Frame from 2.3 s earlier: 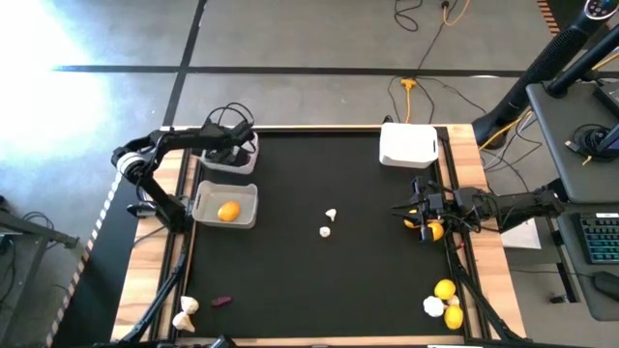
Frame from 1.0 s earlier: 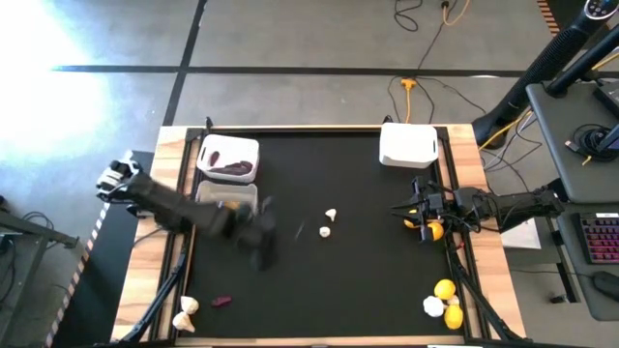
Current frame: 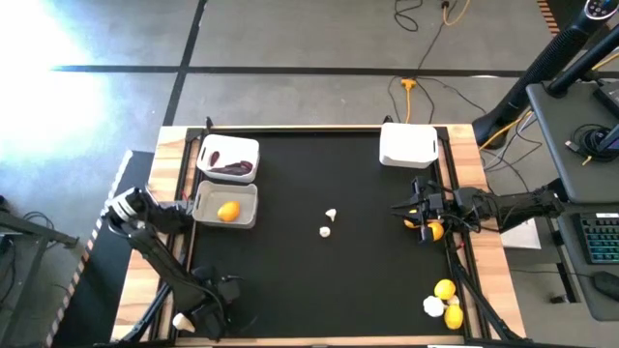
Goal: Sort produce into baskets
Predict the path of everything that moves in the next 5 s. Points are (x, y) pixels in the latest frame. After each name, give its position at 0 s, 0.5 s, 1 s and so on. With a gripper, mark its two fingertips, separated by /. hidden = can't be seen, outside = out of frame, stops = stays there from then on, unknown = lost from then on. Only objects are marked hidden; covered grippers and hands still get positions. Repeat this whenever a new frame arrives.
small round garlic: (325, 232) (325, 232) (325, 232) (325, 232) (325, 232) (325, 232) (325, 232) (325, 232) (325, 232) (325, 232) (340, 223)
left gripper: (233, 299)/(212, 307) (240, 283)/(228, 290) (257, 255)/(250, 263) (233, 188)/(238, 195) (229, 160)/(239, 168) (238, 157)/(249, 169) (264, 169)/(271, 185) (313, 204)/(310, 226) (325, 230)/(318, 248) (320, 224)/(315, 243) (339, 217)/(336, 230)
right gripper: (390, 214)/(391, 207) (390, 214)/(391, 207) (390, 214)/(391, 207) (390, 214)/(391, 207) (390, 214)/(391, 207) (390, 214)/(391, 207) (390, 214)/(391, 207) (390, 214)/(391, 207) (394, 221)/(394, 214) (404, 241)/(401, 231) (388, 235)/(385, 222)

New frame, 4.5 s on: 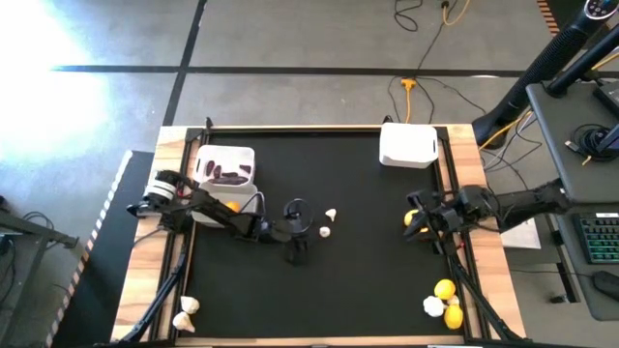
small round garlic: (325, 232) (340, 223) (352, 216) hidden hidden hidden hidden hidden hidden hidden hidden
left gripper: (320, 224)/(315, 243) (339, 217)/(336, 230) (350, 210)/(349, 220) (332, 203)/(331, 218) (314, 197)/(313, 217) (306, 192)/(308, 213) (301, 191)/(305, 211) (295, 204)/(296, 225) (292, 212)/(288, 235) (295, 215)/(291, 238) (302, 215)/(300, 238)
right gripper: (404, 241)/(401, 231) (388, 235)/(385, 222) (373, 229)/(370, 214) (363, 224)/(360, 212) (352, 219)/(351, 210) (363, 198)/(364, 189) (380, 171)/(383, 163) (397, 152)/(403, 142) (383, 157)/(390, 141) (355, 174)/(360, 157) (339, 202)/(340, 185)

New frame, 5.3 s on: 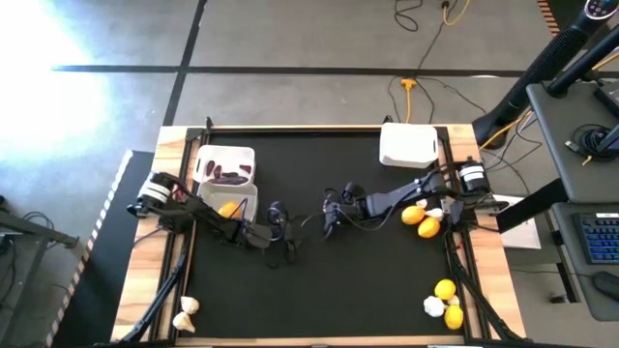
orange-yellow lemon: (413, 215) (413, 215) (413, 215) (413, 215) (413, 215) hidden hidden hidden hidden (403, 220) (396, 223)
right gripper: (329, 218)/(328, 202) (328, 214)/(328, 206) (368, 165)/(371, 159) (395, 155)/(399, 146) (390, 169)/(394, 156) (400, 215)/(400, 200) (415, 221)/(413, 206) (420, 218)/(418, 203) (421, 215)/(420, 200) (420, 211)/(420, 197) (419, 208)/(422, 195)

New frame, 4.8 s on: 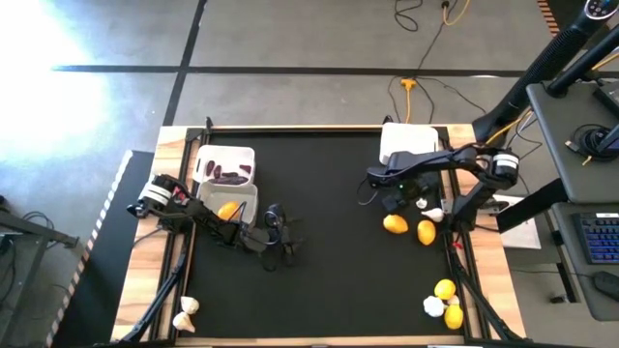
small round garlic: (422, 203) (422, 203) (422, 203) (399, 181) hidden hidden hidden hidden hidden hidden hidden
right gripper: (419, 208)/(421, 194) (419, 209)/(425, 196) (419, 208)/(424, 198) (397, 185)/(401, 177) (400, 166)/(405, 158) (403, 152)/(411, 140) (387, 148)/(396, 134) (372, 210)/(372, 194) (407, 230)/(405, 215) (426, 222)/(423, 207) (432, 219)/(432, 204)

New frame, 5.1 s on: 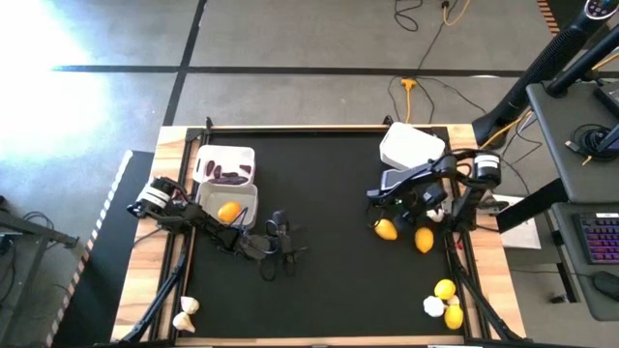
white basket: (412, 151) (412, 151) (412, 151) (412, 151) (412, 151) (412, 151) (406, 154) (399, 158) (395, 160) stops
right gripper: (432, 219)/(433, 204) (434, 218)/(436, 205) (434, 217)/(437, 205) (426, 203)/(430, 192) (413, 180)/(417, 169) (399, 157)/(404, 147) (391, 168)/(395, 155) (383, 179)/(387, 164) (383, 228)/(380, 212) (405, 284)/(394, 271) (429, 306)/(415, 295)

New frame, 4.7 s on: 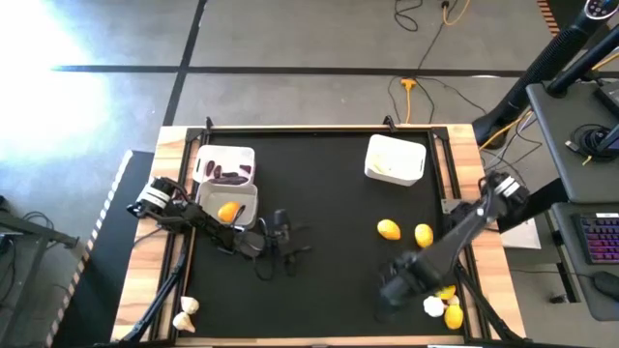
left gripper: (310, 227)/(313, 248) (315, 234)/(317, 257) (314, 236)/(317, 259) (314, 236)/(317, 259) (314, 236)/(317, 259) (313, 236)/(316, 259) (309, 237)/(312, 260) (316, 241)/(317, 264) (323, 246)/(322, 269) stops
right gripper: (419, 301)/(405, 290) (437, 310)/(421, 299) (440, 312)/(426, 301) (417, 279)/(407, 267) (377, 226)/(374, 212) (365, 187)/(367, 171) (393, 168)/(399, 153) (416, 228)/(414, 215) (440, 288)/(430, 278) (453, 309)/(441, 299) (456, 306)/(446, 296)

